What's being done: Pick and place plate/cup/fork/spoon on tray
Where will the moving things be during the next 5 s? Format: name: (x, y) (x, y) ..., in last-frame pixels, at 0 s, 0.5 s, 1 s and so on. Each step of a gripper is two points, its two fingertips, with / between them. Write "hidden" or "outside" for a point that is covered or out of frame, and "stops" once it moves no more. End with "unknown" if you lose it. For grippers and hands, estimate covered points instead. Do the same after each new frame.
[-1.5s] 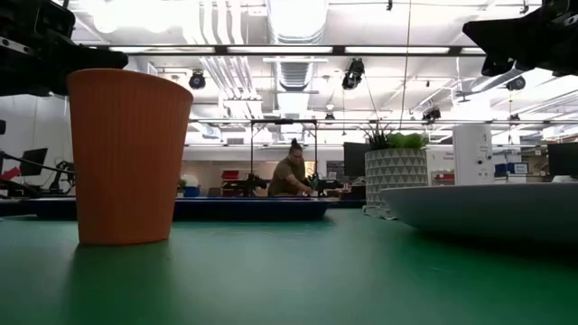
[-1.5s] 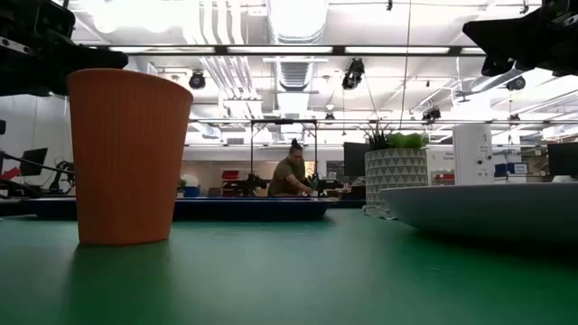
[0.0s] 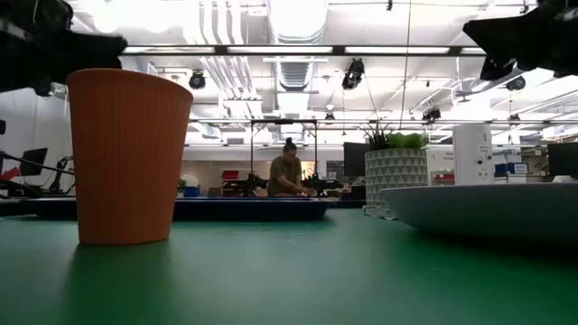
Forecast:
robot's left gripper: (122, 43)/(122, 43) (114, 2)/(114, 2) outside outside outside outside outside stops
robot's right gripper: (460, 37)/(460, 37) (460, 32)/(460, 32) (439, 29)/(439, 29) (398, 11)/(398, 11) (306, 12)/(306, 12) (239, 41)/(239, 41) (194, 42)/(194, 42) (154, 41)/(154, 41) (136, 72)/(138, 75) (131, 73)/(142, 90) (138, 103)/(150, 118)

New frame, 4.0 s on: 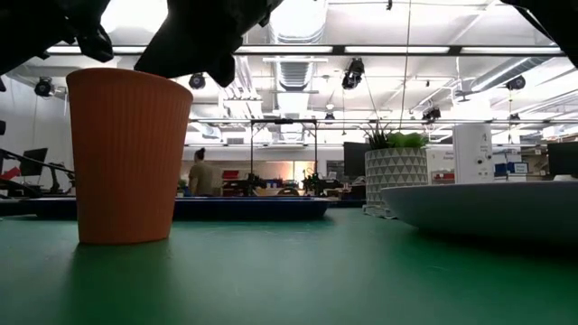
orange ribbed cup: (127, 155) (127, 155) (127, 155) (127, 155) (136, 157) (140, 148) (167, 122) (209, 116) (239, 134) (257, 149) (270, 166)
robot's right gripper: (136, 72)/(138, 75) (131, 73)/(142, 90) (138, 103)/(150, 118) (141, 111)/(150, 122) (144, 115)/(146, 118) (142, 107)/(142, 107) (165, 77)/(165, 77) (206, 90)/(206, 90) (245, 115)/(245, 115) (265, 131)/(265, 131) (278, 145)/(278, 145)

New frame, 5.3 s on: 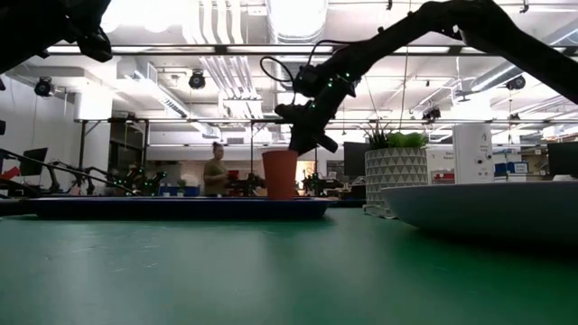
robot's right gripper: (285, 156)/(285, 156) (287, 161)/(287, 161) (286, 160)/(289, 161) (284, 136)/(289, 139) (270, 119)/(272, 121) (285, 177)/(285, 177) (290, 180)/(290, 180) (295, 178)/(295, 178) (294, 174)/(294, 174) (299, 159)/(299, 159) (291, 105)/(291, 105)

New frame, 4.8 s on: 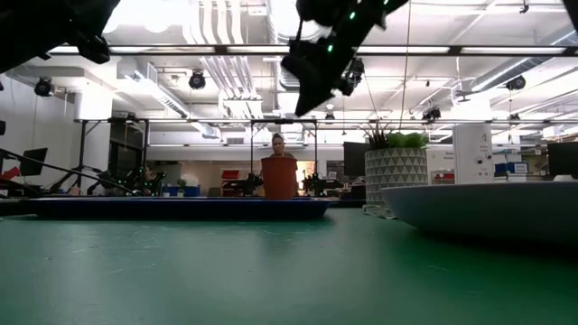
robot's left gripper: outside outside outside outside outside outside outside outside outside outside (406, 56)/(406, 56)
robot's right gripper: (292, 113)/(292, 113) (311, 102)/(311, 102) (371, 90)/(371, 90) (430, 28)/(430, 28) (445, 2)/(445, 2) (433, 20)/(433, 20) (393, 33)/(393, 33) outside outside outside outside

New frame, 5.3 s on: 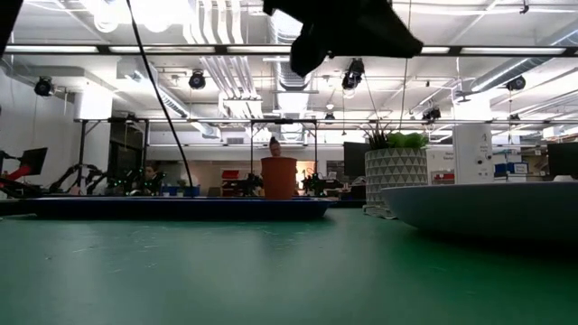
light grey plate: (515, 211) (515, 211) (515, 211) (515, 211) (515, 211) (515, 211) (509, 211) (495, 210) (495, 208) (467, 110) (402, 59)
robot's left gripper: (413, 47)/(413, 47) (457, 102)/(457, 102) (458, 110)/(458, 110) (476, 109)/(488, 97) (460, 168)/(466, 168) (483, 172)/(486, 177) (491, 191)/(497, 197) (501, 199)/(501, 199) (505, 189)/(505, 189) (475, 91)/(475, 91) (413, 27)/(413, 27)

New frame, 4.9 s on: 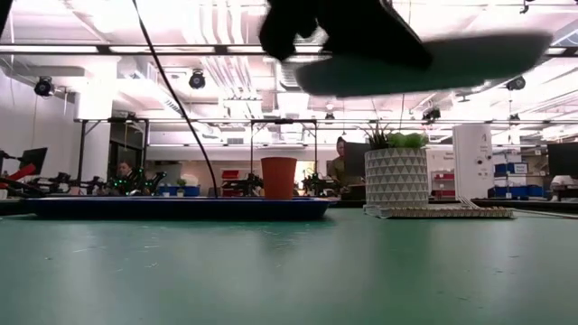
light grey plate: (423, 66) (322, 32) (219, 101) (169, 145) (160, 165) (158, 175) (159, 184) (165, 188) (170, 190) stops
robot's left gripper: (424, 50)/(424, 50) (322, 0)/(322, 0) (221, 81)/(221, 81) (203, 131)/(203, 131) (202, 158)/(202, 158) (200, 174)/(200, 174) (200, 178)/(200, 178) (201, 186)/(201, 186) (201, 192)/(201, 192) (210, 187)/(210, 187) (211, 187)/(211, 187)

